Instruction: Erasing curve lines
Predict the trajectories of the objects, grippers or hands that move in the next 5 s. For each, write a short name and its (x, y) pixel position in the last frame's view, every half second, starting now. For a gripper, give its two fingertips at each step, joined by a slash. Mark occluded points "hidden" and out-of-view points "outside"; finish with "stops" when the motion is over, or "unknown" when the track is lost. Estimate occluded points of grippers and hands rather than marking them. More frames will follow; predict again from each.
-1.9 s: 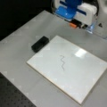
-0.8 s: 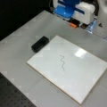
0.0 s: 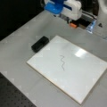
gripper: (56, 16)/(68, 23) (49, 16)/(60, 22) (40, 17)/(51, 23) (34, 19)/(44, 25) (28, 24)/(38, 30) (29, 25)/(39, 31) (32, 27)/(42, 32) (35, 30)/(45, 35) (34, 35)/(44, 40) (34, 37)/(44, 42) (35, 38)/(45, 43)

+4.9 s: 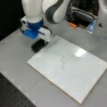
black whiteboard eraser: (40, 44) (40, 44) (40, 44) (40, 44) (40, 44) (40, 44) (40, 44) (40, 44) (41, 43) (43, 40) (46, 39)
gripper: (35, 38)/(45, 43) (35, 39)/(45, 43) (36, 40)/(45, 45) (37, 41)/(46, 46) (36, 42)/(45, 47) (36, 42)/(45, 47) (37, 42)/(45, 47) (38, 43)/(43, 46) (38, 42)/(43, 45) (40, 38)/(45, 41) (44, 36)/(48, 40)

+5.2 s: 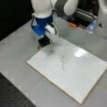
black whiteboard eraser: (48, 40) (56, 46) (59, 49) (60, 50) (61, 50) (62, 51) (62, 53) (62, 55) (63, 57) (64, 60) (63, 64)
gripper: (47, 37)/(51, 41) (53, 43)/(57, 48) (57, 47)/(60, 51) (59, 47)/(61, 52) (60, 47)/(62, 51) (61, 48)/(63, 52) (60, 50)/(62, 54) (60, 52)/(62, 56) (62, 55)/(64, 59) (63, 57)/(65, 61) (62, 61)/(64, 66)

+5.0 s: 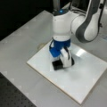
black whiteboard eraser: (63, 64) (63, 66) (64, 68) (65, 70) (67, 73) (69, 73) (71, 66) (67, 54) (56, 46) (50, 41) (43, 38)
gripper: (62, 61)/(64, 66) (61, 63)/(64, 68) (62, 65)/(65, 70) (63, 67)/(66, 72) (65, 70)/(68, 75) (67, 71)/(69, 76) (71, 62)/(73, 68) (67, 51)/(69, 57) (54, 42)/(58, 47) (49, 39)/(54, 44) (40, 36)/(46, 39)

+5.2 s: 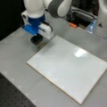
black whiteboard eraser: (39, 37) (36, 40) (37, 42) (37, 44) (38, 45) (39, 45) (41, 46) stops
gripper: (37, 35)/(43, 39) (33, 38)/(39, 41) (34, 41)/(40, 44) (35, 42)/(40, 45) (36, 43)/(41, 46) (36, 43)/(41, 46) (39, 44)/(44, 47) (38, 44)/(44, 47) (37, 42)/(45, 47) (37, 36)/(46, 40) (46, 32)/(55, 36)

